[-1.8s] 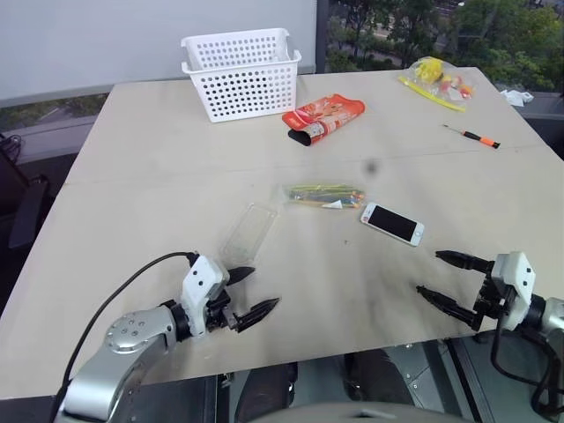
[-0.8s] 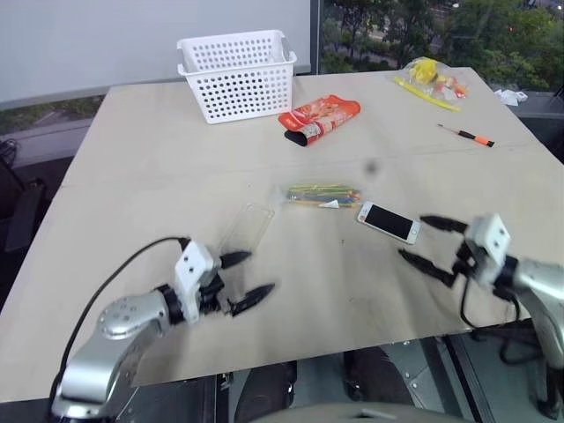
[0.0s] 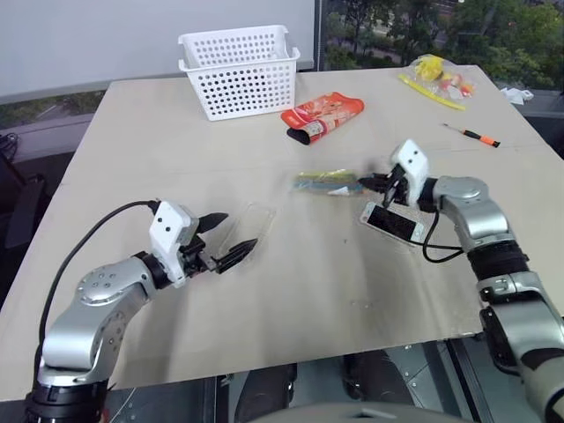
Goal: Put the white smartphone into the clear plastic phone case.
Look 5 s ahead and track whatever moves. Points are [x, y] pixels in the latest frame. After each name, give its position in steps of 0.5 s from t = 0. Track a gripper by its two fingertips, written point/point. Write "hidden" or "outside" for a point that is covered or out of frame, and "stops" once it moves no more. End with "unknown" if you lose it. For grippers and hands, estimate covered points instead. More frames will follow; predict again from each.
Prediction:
clear bag of colorful sticks: [331, 182] [395, 158] [424, 149] [430, 150] [434, 151] [434, 152] [432, 151] [431, 151] [427, 150] [421, 151] [418, 151]
clear plastic phone case: [247, 234] [244, 235] [254, 235] [272, 234] [289, 234] [291, 234] [303, 231] [313, 247] [309, 252] stops
left gripper: [229, 214]/[258, 239] [222, 190]/[249, 218] [231, 189]/[253, 220] [252, 203]/[265, 238] [275, 215]/[279, 253] [291, 234]/[294, 253] [317, 244]/[318, 248] [339, 241]/[341, 265] [331, 218]/[333, 249] [318, 209]/[321, 242] [310, 204]/[315, 237]
right gripper: [360, 179]/[358, 182] [416, 156]/[396, 175] [423, 157]/[398, 185] [398, 174]/[377, 208] [378, 188]/[360, 226] [385, 203]/[369, 243] [394, 215]/[380, 255] [414, 215]/[396, 250] [414, 217]/[396, 246] [409, 220]/[394, 244] [404, 221]/[391, 243]

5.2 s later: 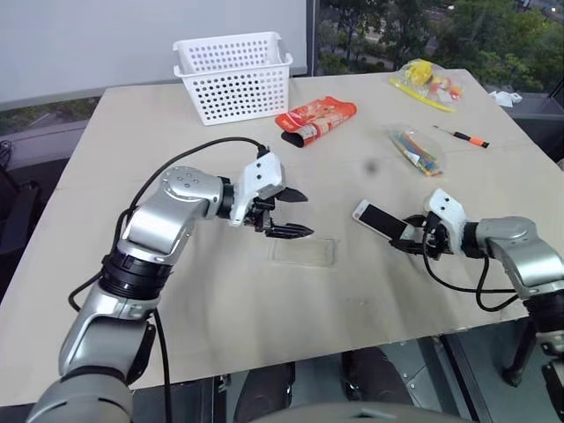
clear bag of colorful sticks: [417, 151] [420, 150] [423, 149] [425, 149] [427, 150] [429, 151] [427, 151] [419, 149] [421, 149] stops
white smartphone: [383, 221] [366, 231] [355, 243] [348, 253] [350, 252] [352, 251] [349, 250] [339, 249] [312, 254] stops
left gripper: [308, 199]/[315, 232] [311, 212]/[315, 235] [316, 228]/[318, 241] [323, 243]/[323, 247] [323, 246]/[323, 249] [323, 249]/[323, 252] [321, 249]/[320, 252] [314, 246]/[313, 249] [319, 249]/[318, 253] [300, 227]/[299, 231] [260, 241]/[259, 244]
right gripper: [403, 220]/[389, 242] [385, 227]/[376, 251] [376, 234]/[369, 261] [368, 238]/[368, 269] [382, 234]/[379, 263] [396, 230]/[390, 256] [396, 238]/[393, 251] [374, 244]/[373, 249] [346, 256]/[345, 261] stops

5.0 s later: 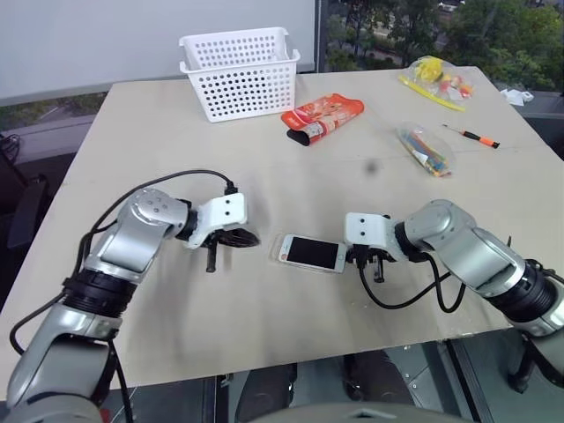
left gripper: [260, 241]/[259, 244] [294, 254]/[293, 257] [280, 243]/[279, 246] [264, 242]/[263, 246] [273, 247]/[272, 250] [267, 258]/[266, 262] [274, 260]/[273, 264] [278, 260]/[277, 263] [302, 240]/[301, 244] [308, 252]/[306, 256] [303, 257]/[301, 261]
right gripper: [347, 255]/[346, 259] [347, 253]/[346, 257] [340, 249]/[339, 253] [341, 246]/[340, 250] [342, 242]/[341, 247] [346, 251]/[345, 255] [348, 254]/[347, 258] [354, 250]/[353, 254] [352, 243]/[352, 247] [337, 246]/[337, 250] [332, 254]/[332, 258]

